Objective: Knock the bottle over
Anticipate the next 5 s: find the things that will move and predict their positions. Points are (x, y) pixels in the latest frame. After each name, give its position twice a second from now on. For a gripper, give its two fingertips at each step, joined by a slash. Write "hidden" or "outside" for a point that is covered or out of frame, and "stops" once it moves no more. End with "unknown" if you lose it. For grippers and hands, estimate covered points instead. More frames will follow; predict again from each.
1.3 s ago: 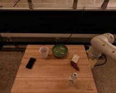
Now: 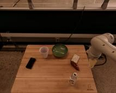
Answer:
robot's right gripper: (90, 67)/(87, 54) (90, 68)/(87, 55) (91, 70)/(87, 57) (92, 72)/(88, 59) (91, 71)/(88, 63) (89, 71)/(88, 69) (87, 73)/(86, 71) (83, 73)/(83, 72) (79, 74)/(79, 73) (74, 75)/(74, 74) (72, 75)/(72, 74)

